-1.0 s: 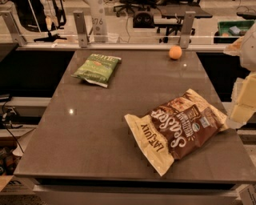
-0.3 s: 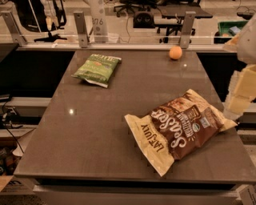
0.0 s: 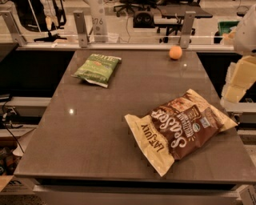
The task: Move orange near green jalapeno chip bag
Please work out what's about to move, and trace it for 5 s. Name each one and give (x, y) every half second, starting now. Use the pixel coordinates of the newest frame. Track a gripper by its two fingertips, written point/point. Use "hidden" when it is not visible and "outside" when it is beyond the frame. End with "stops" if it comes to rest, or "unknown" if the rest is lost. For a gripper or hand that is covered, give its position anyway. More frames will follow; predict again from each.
robot gripper: (226, 106)/(223, 38) (220, 87)/(219, 31) (213, 73)/(218, 25) (207, 68)/(218, 27) (200, 65)/(214, 28) (193, 63)/(211, 29) (187, 60)/(208, 30) (182, 60)/(204, 34) (175, 62)/(195, 39) (172, 62)/(192, 40) (171, 61)/(190, 41)

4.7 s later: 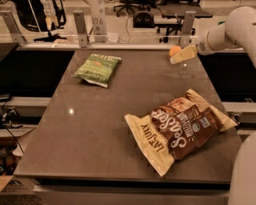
orange: (175, 52) (175, 52) (175, 52) (175, 52) (175, 52) (174, 52) (167, 52) (159, 52) (145, 54) (131, 57) (125, 61)
robot gripper: (172, 61)/(191, 40) (170, 60)/(189, 41) (167, 62)/(184, 42) (164, 63)/(179, 44) (162, 62)/(175, 44) (165, 59)/(173, 47) (161, 58)/(167, 49) (152, 59)/(158, 49) (139, 62)/(145, 51) (125, 65)/(131, 53) (119, 70)/(125, 58)

